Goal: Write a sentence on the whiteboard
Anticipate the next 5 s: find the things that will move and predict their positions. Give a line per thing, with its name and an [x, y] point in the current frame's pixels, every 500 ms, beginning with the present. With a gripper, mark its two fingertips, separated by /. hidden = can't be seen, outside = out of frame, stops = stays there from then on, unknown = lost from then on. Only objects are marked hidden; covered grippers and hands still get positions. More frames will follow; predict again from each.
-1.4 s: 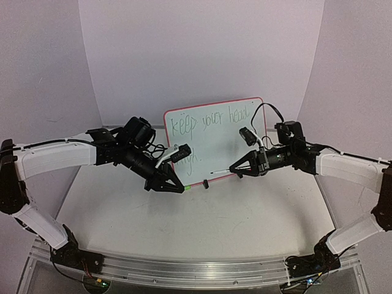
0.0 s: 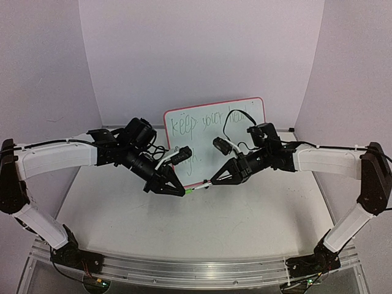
white marker pen: [212, 183] [210, 184] [208, 185] [204, 188] [200, 193] [195, 195] [217, 179] [236, 183] [238, 199] [238, 203] [238, 203]
green marker cap: [187, 192] [187, 192] [188, 193] [187, 196] [185, 200] [179, 203] [202, 183] [222, 184] [226, 196] stops
left gripper: [183, 195]/[185, 192] [183, 196]/[185, 193] [184, 197]/[186, 193] [183, 199]/[186, 195] [181, 204]/[184, 200] [181, 205]/[183, 201] [176, 184]/[177, 180] [153, 161]/[154, 158] [131, 153]/[132, 149] [112, 156]/[115, 149] [96, 158]/[94, 148]
right gripper: [213, 184]/[211, 181] [211, 185]/[209, 182] [207, 187]/[206, 183] [203, 190]/[201, 186] [197, 195]/[196, 192] [193, 197]/[191, 194] [215, 181]/[213, 177] [234, 182]/[230, 179] [241, 191]/[233, 187] [259, 180]/[250, 175] [291, 164]/[289, 154]

